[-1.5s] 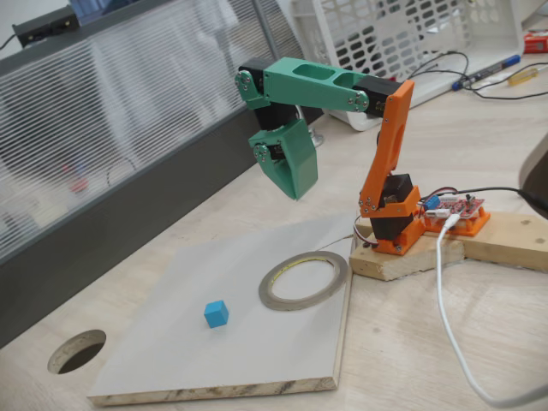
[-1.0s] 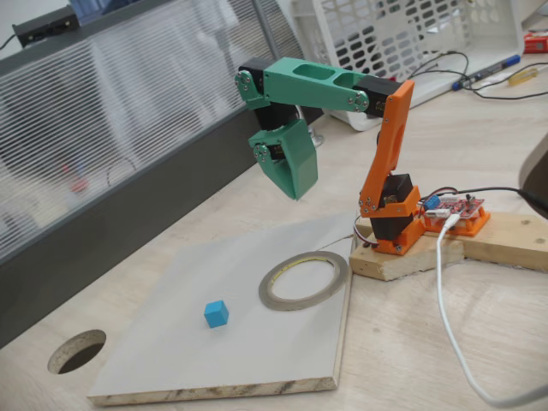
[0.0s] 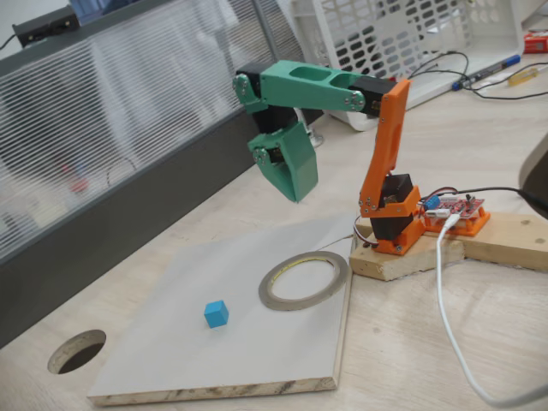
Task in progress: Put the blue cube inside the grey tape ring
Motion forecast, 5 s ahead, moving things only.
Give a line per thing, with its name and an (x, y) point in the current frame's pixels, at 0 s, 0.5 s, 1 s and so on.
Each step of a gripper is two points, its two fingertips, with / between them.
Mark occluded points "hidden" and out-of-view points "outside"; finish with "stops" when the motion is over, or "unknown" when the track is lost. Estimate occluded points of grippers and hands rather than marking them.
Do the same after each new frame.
gripper: (313, 207)/(314, 206) (313, 236)/(313, 235) (318, 242)/(318, 242) (294, 264)/(294, 263) (252, 298)/(252, 297) (247, 292)/(252, 270) (250, 297)/(256, 257) (257, 303)/(262, 261) (248, 313)/(255, 272) (247, 324)/(250, 305) (236, 331)/(238, 321)

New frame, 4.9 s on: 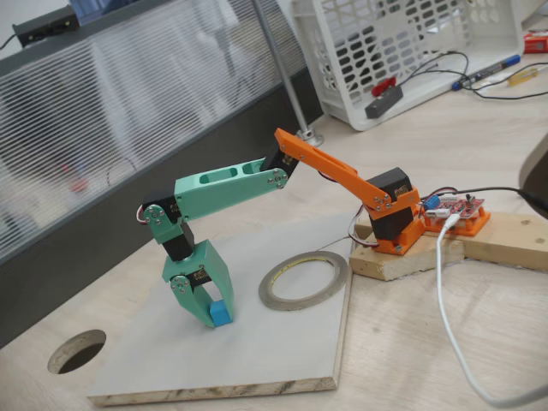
blue cube: (220, 313) (232, 284) (244, 256) (260, 241) (279, 247) (299, 253) (298, 252) (301, 257) (305, 265) stops
gripper: (236, 331)/(238, 321) (235, 306)/(238, 297) (248, 264)/(253, 255) (282, 251)/(287, 243) (310, 270)/(313, 262) (303, 273)/(307, 264) (303, 273)/(306, 264) (310, 277)/(315, 263) (331, 277)/(336, 253) (308, 263)/(315, 241) (302, 253)/(310, 233)

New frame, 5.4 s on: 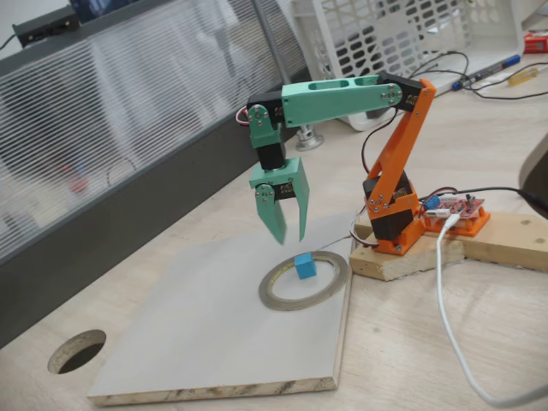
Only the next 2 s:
gripper: (301, 254)/(306, 241) (281, 250)/(282, 249) (291, 226)/(292, 226) stops

